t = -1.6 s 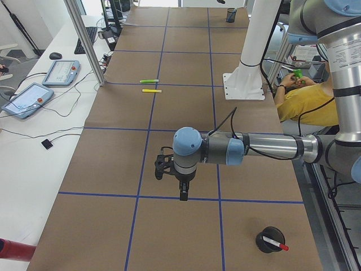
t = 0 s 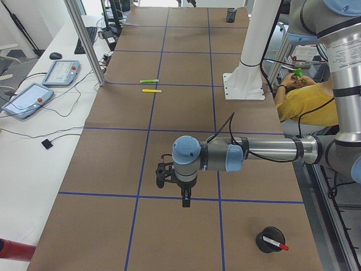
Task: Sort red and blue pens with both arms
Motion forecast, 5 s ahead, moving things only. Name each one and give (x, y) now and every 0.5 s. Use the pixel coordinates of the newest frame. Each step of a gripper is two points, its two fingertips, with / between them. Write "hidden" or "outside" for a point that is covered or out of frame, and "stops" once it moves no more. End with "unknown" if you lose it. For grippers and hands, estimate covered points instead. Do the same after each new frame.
robot's left gripper: (186, 203)/(186, 182) (186, 204)/(186, 183) (184, 203)/(185, 182) (179, 200)/(181, 180) (172, 196)/(175, 175) (171, 195)/(174, 175) (170, 193)/(173, 173) stops
robot's right gripper: (196, 9)/(190, 5) (180, 10)/(176, 4) (174, 12)/(173, 6) (182, 11)/(181, 6) (182, 8)/(182, 3) stops

